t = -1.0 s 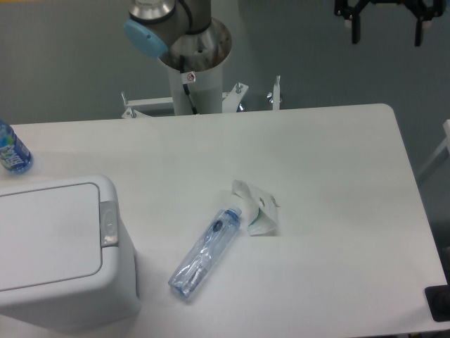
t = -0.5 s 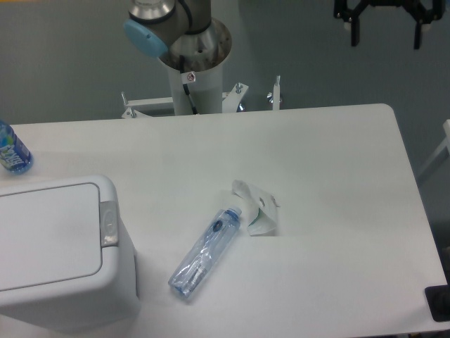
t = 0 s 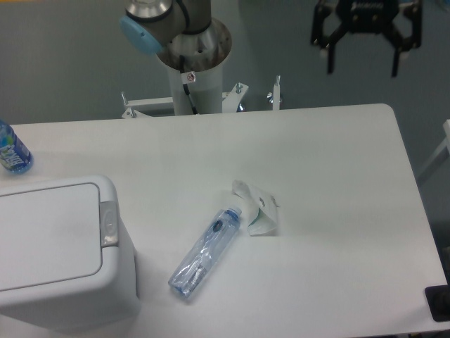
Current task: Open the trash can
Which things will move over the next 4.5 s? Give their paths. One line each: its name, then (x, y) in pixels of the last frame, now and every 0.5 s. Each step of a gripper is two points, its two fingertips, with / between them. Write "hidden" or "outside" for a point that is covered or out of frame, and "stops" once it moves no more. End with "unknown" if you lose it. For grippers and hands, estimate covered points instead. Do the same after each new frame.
gripper: (396, 70)/(336, 68) (324, 135)/(265, 135) (241, 193)/(185, 195) (195, 213)/(138, 213) (175, 222)/(119, 221) (170, 223)/(114, 221) (171, 225)/(115, 223) (171, 226)/(115, 224) (171, 227)/(116, 225) (221, 221)/(160, 218)

